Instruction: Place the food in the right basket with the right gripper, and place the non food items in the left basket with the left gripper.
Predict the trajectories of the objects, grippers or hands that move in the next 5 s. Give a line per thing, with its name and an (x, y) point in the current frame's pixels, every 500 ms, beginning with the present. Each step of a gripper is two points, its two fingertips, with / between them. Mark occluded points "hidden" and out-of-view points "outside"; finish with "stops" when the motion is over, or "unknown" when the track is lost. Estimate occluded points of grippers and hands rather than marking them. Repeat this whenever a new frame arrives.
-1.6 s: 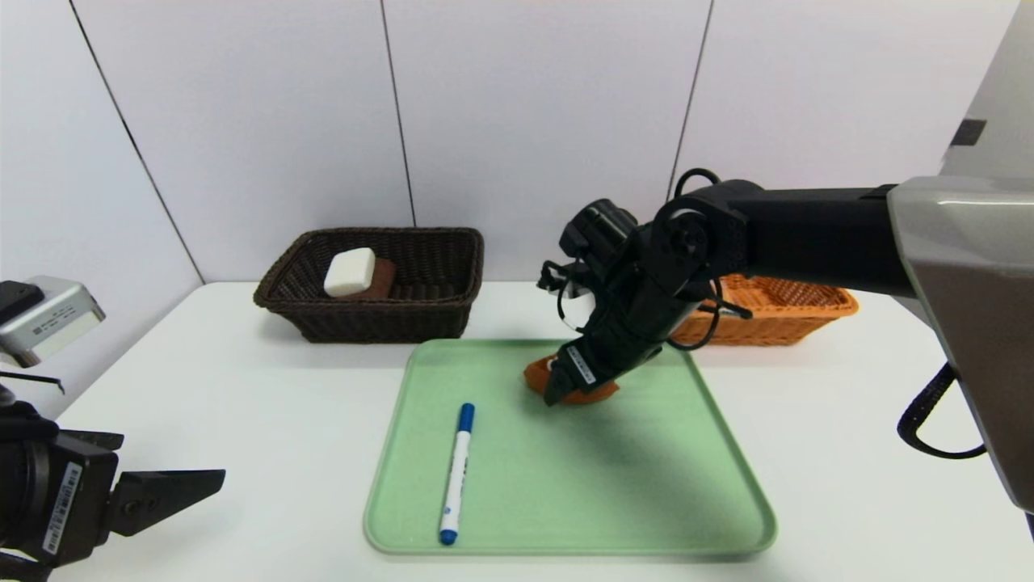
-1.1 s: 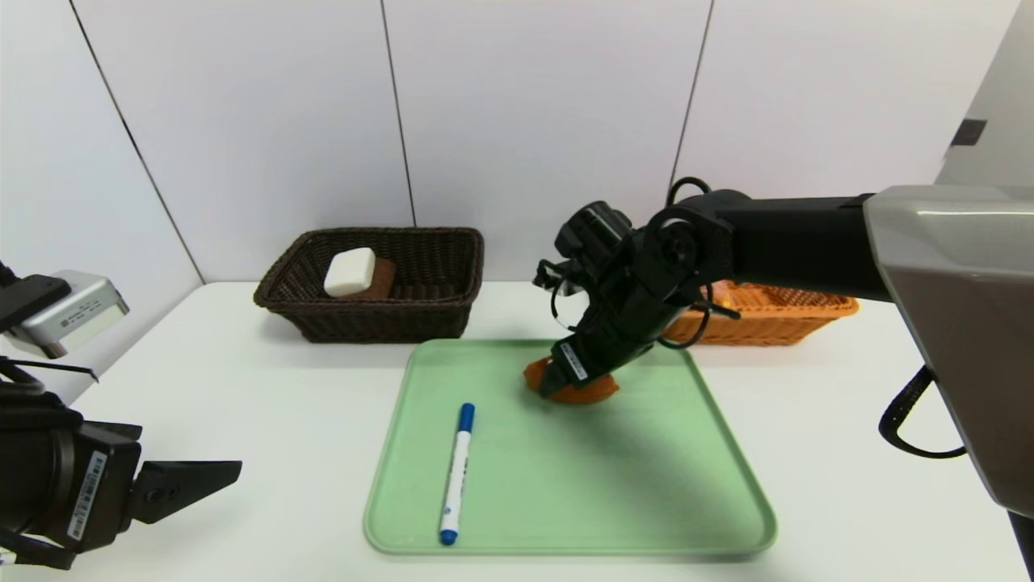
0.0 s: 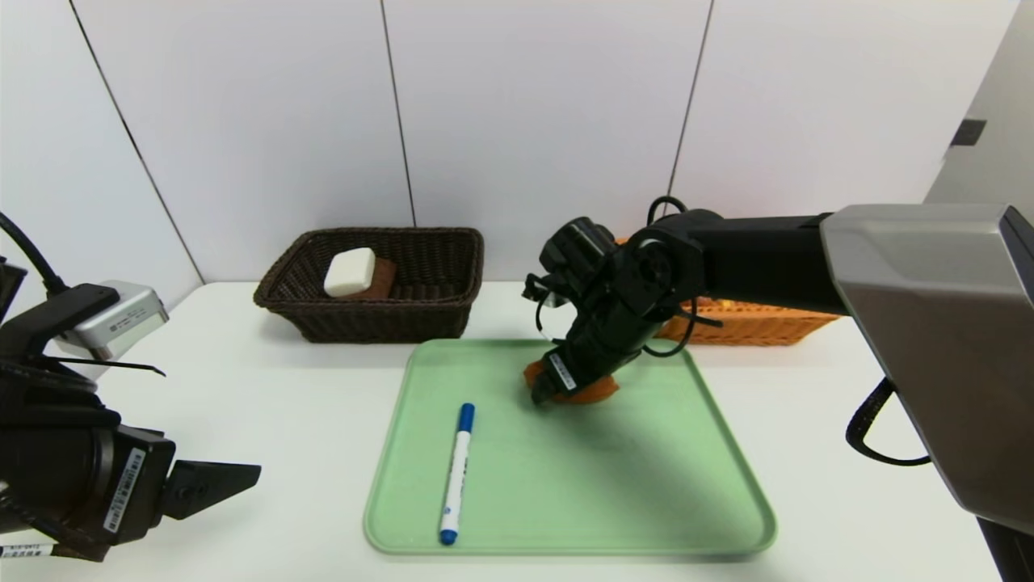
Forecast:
toy waffle with fruit topping: (570, 380) (567, 370) (563, 360) (575, 293) (667, 226) (749, 240) (770, 259) (768, 278) (761, 282) (753, 282) (745, 283)
robot's left gripper: (151, 444)/(250, 472) (153, 445)/(251, 473) (150, 453)/(248, 483) (152, 463)/(249, 496) (151, 465)/(247, 501) (147, 476)/(243, 514) (141, 480)/(237, 519) (155, 479)/(249, 521) (160, 470)/(254, 511) (162, 466)/(256, 506) (171, 397)/(273, 424)
robot's right gripper: (544, 401)/(599, 367) (557, 394)/(587, 375) (549, 381)/(577, 364) (564, 300)/(596, 284) (655, 236)/(689, 228) (736, 248)/(773, 245) (758, 262)/(794, 263) (752, 276)/(786, 278) (746, 283)/(780, 285) (734, 283)/(789, 286) (739, 271)/(804, 272)

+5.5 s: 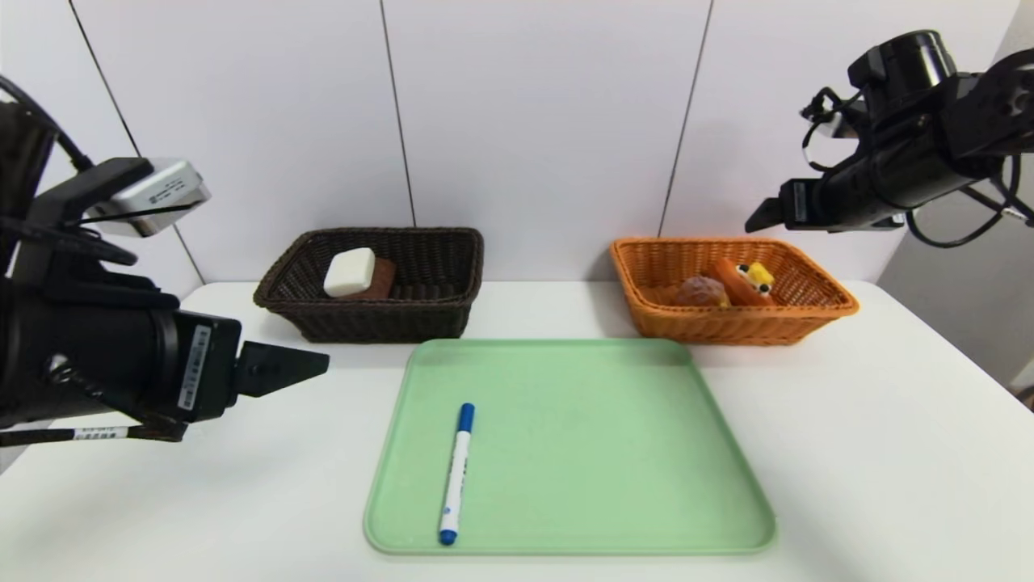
robot's left gripper: (222, 339)/(323, 358) (331, 301)/(429, 322) (392, 325)/(489, 345) (412, 360)/(507, 382) (411, 408)/(505, 430) (425, 426)/(514, 447) (424, 433)/(510, 448) (423, 441)/(509, 455) (425, 446)/(511, 460) (422, 454)/(507, 466) (422, 455)/(507, 468)
robot's right gripper: (761, 230)/(840, 228) (795, 263)/(880, 264) (879, 317)/(977, 320) (928, 367)/(1028, 367) (880, 357)/(987, 368) (871, 383)/(977, 393) (870, 396)/(975, 405) (870, 400)/(976, 409) (872, 402)/(978, 411) (871, 410)/(977, 419) (868, 411)/(974, 420)

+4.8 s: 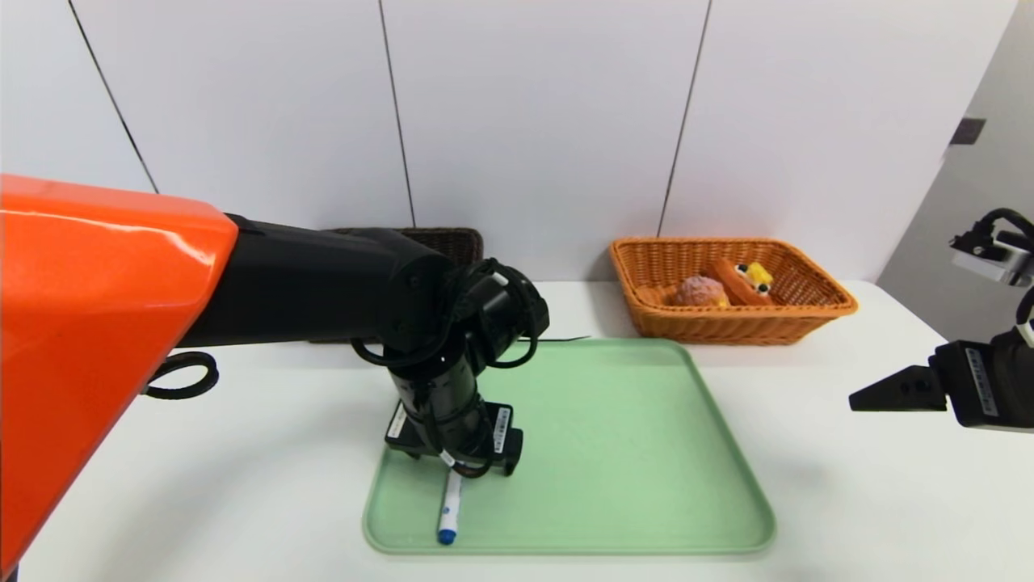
blue and white marker: (457, 472) (457, 472) (456, 471) (477, 447) (516, 348) (495, 259) (409, 228) (415, 263) (415, 278) (415, 296) (415, 296)
robot's left gripper: (421, 455)/(506, 468) (433, 457)/(494, 467) (462, 460)/(468, 461) (474, 438)/(480, 439) (534, 337)/(542, 337) (492, 202)/(499, 200) (408, 209)/(413, 207) (411, 241)/(416, 239) (412, 260)/(417, 257) (389, 252)/(426, 238) (274, 156)/(352, 147)
robot's right gripper: (869, 411)/(974, 420) (869, 411)/(974, 420) (871, 419)/(976, 427) (873, 420)/(979, 428) (873, 418)/(979, 426) (867, 397)/(972, 407) (869, 384)/(974, 393) (885, 379)/(989, 387) (886, 380)/(991, 388) (882, 383)/(986, 390) (851, 297)/(937, 294)

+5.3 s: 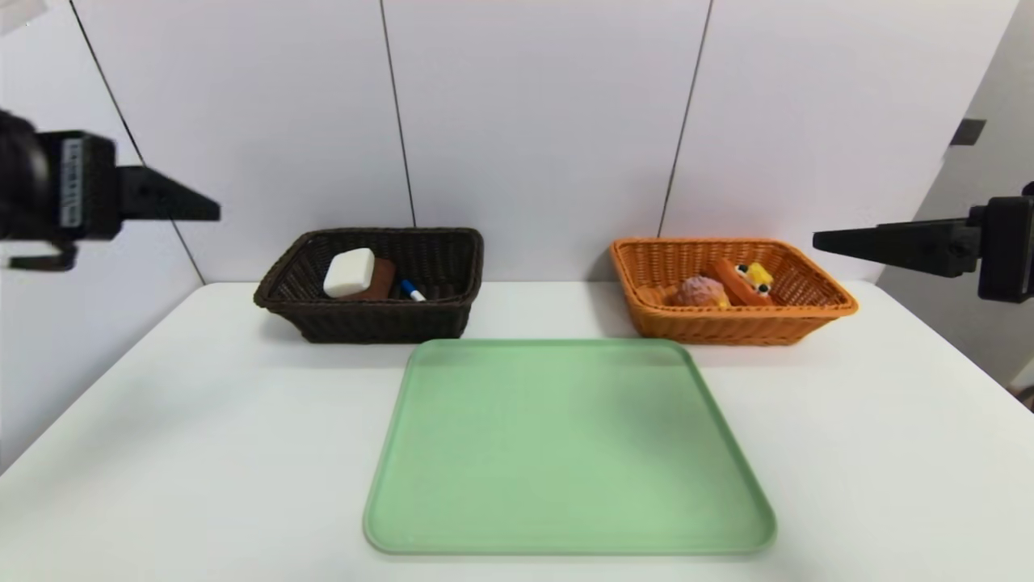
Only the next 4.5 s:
robot's left gripper: (87, 209)/(207, 207) outside outside outside outside outside outside outside outside outside
robot's right gripper: (833, 245)/(895, 233) (910, 302)/(989, 279) outside outside outside outside outside outside outside outside

